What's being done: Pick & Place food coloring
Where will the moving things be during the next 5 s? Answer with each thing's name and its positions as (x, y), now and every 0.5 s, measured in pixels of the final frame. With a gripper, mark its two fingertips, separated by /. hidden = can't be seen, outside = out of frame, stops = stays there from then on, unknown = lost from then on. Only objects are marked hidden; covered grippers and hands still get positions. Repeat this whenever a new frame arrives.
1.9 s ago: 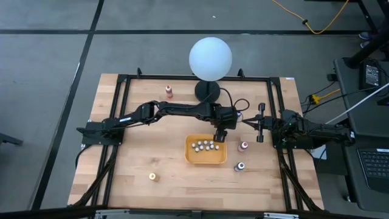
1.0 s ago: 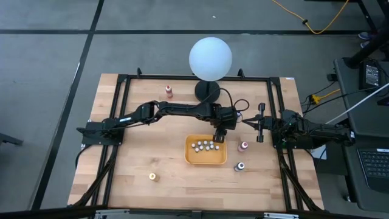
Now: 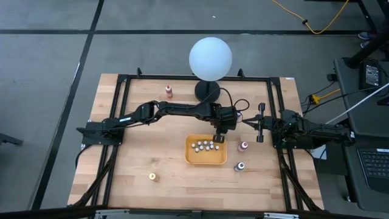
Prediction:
robot's left gripper: (227, 130)/(227, 130) (228, 130)/(227, 131) (229, 127)/(229, 127) (227, 124)/(227, 124) (218, 120)/(218, 120) (199, 131)/(199, 131) (195, 145)/(195, 145) (193, 146)/(193, 146) (196, 148)/(196, 148) stops

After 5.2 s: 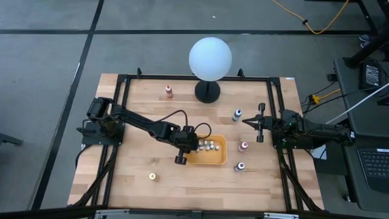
robot's left gripper: (194, 149)/(194, 149) (196, 150)/(196, 150) (194, 149)/(194, 149) (195, 149)/(194, 150) (194, 147)/(194, 149) (171, 141)/(171, 144) (151, 164)/(151, 167) (149, 165)/(151, 175) (151, 166)/(153, 179) (154, 169)/(154, 182) (154, 172)/(154, 180)

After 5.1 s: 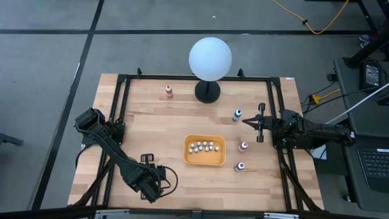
robot's left gripper: (154, 173)/(154, 179) (154, 174)/(154, 179) (161, 171)/(161, 176) (176, 157)/(175, 162) (190, 146)/(188, 150) (193, 149)/(191, 153) (194, 149)/(192, 154) (194, 151)/(192, 155) (194, 151)/(192, 156) (191, 145)/(189, 151) (185, 114)/(184, 120)

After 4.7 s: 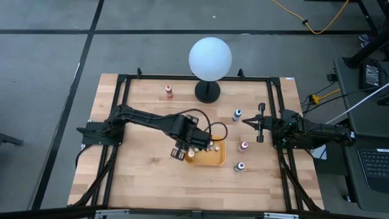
red food coloring bottle: (169, 92) hidden (169, 92) (169, 92) (169, 92) (169, 92) (169, 92) (169, 92) (172, 95) (175, 120) (189, 142)
robot's left gripper: (189, 136)/(187, 142) (177, 93)/(178, 99) (158, 68)/(160, 73) (164, 72)/(167, 80) (167, 79)/(170, 88) (169, 83)/(171, 91) (168, 84)/(170, 92) (169, 87)/(169, 90) (172, 88)/(172, 92) (173, 114)/(173, 118) (191, 137)/(190, 142)

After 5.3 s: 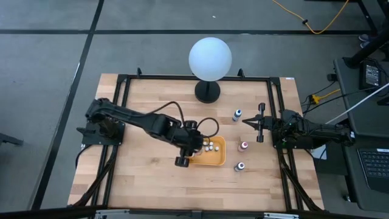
red food coloring bottle: (197, 152) (199, 156) (199, 158) (199, 160) (196, 160) stops
robot's left gripper: (198, 145)/(197, 150) (200, 152)/(198, 156) (202, 156)/(200, 161) (201, 156)/(199, 160) (198, 156)/(196, 162) (197, 157)/(194, 164) (183, 136)/(181, 144) (166, 121)/(166, 127) (160, 113)/(160, 116) (154, 115)/(154, 116) (156, 117)/(156, 118)

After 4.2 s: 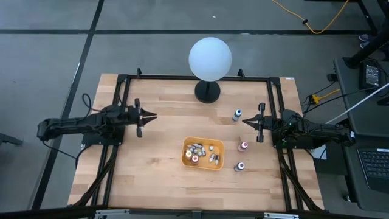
blue food coloring bottle: (237, 115) (237, 115) (237, 115) (237, 115) hidden hidden hidden hidden hidden (222, 128) (215, 150)
robot's right gripper: (242, 121)/(242, 121) (242, 121)/(242, 121) (242, 121)/(242, 121) (243, 121)/(243, 121) (241, 112)/(243, 107) (233, 110)/(240, 101) (237, 115)/(243, 107) (240, 117)/(247, 109) (239, 115)/(243, 111) (225, 126)/(227, 121) (218, 151)/(219, 144)

